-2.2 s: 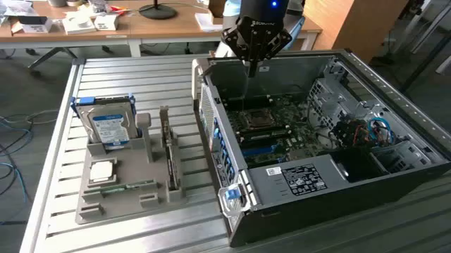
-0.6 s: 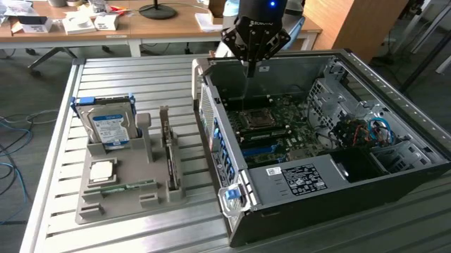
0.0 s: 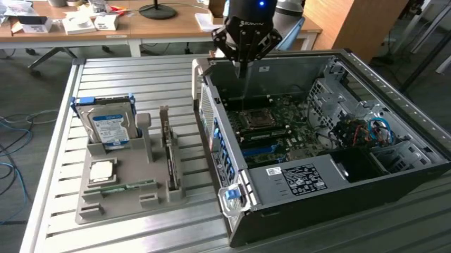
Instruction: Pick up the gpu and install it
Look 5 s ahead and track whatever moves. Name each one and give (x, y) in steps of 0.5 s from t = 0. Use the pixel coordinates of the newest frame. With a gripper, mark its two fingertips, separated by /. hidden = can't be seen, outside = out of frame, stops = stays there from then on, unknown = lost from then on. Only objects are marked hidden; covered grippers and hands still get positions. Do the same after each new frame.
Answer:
gripper: (241, 75)/(240, 75) (232, 76)/(232, 76) (224, 76)/(224, 76) (216, 77)/(216, 77) (209, 78)/(208, 78) (201, 79)/(201, 79) (193, 79)/(192, 79) (184, 80)/(184, 80) (176, 81)/(176, 81) (169, 82)/(169, 82) (165, 82)/(164, 82)

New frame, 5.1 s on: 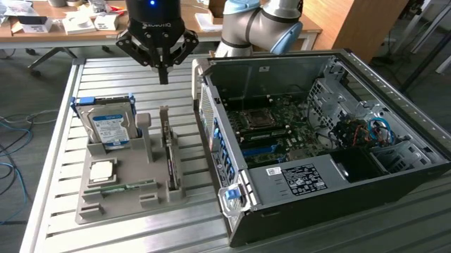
gripper: (165, 82)/(164, 82) (165, 82)/(164, 82) (165, 84)/(164, 84) (165, 87)/(164, 87) (164, 90)/(164, 91) (164, 94)/(164, 94) (164, 98)/(163, 98) (163, 100)/(163, 100) stops

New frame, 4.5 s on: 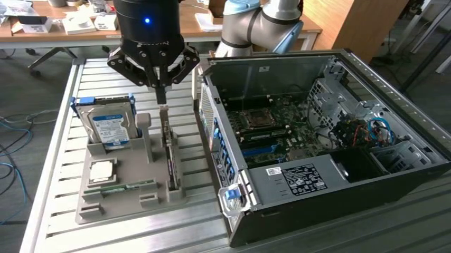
gripper: (163, 102)/(162, 102) (163, 102)/(162, 102) (163, 102)/(162, 102) (168, 101)/(158, 102) (170, 101)/(155, 102) (170, 101)/(155, 102) (172, 101)/(153, 102) (173, 101)/(153, 103) (173, 103)/(153, 105) (173, 107)/(154, 108) (173, 110)/(154, 112)

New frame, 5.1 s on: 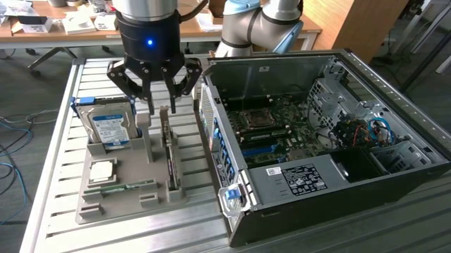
gripper: (173, 111)/(154, 112) (174, 114)/(155, 116) (174, 118)/(156, 119) (174, 121)/(156, 123) (175, 124)/(157, 126) (175, 127)/(157, 129) (175, 131)/(158, 132) (175, 133)/(158, 135) (176, 134)/(158, 136) (176, 137)/(159, 139) (176, 139)/(159, 141)

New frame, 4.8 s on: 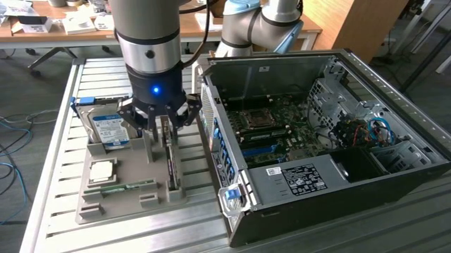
gripper: (176, 138)/(159, 139) (176, 141)/(159, 142) (177, 144)/(160, 145) (177, 145)/(160, 146) (178, 145)/(161, 146) (178, 146)/(161, 148) (178, 148)/(162, 150) (178, 149)/(162, 150) (178, 151)/(162, 153) stops

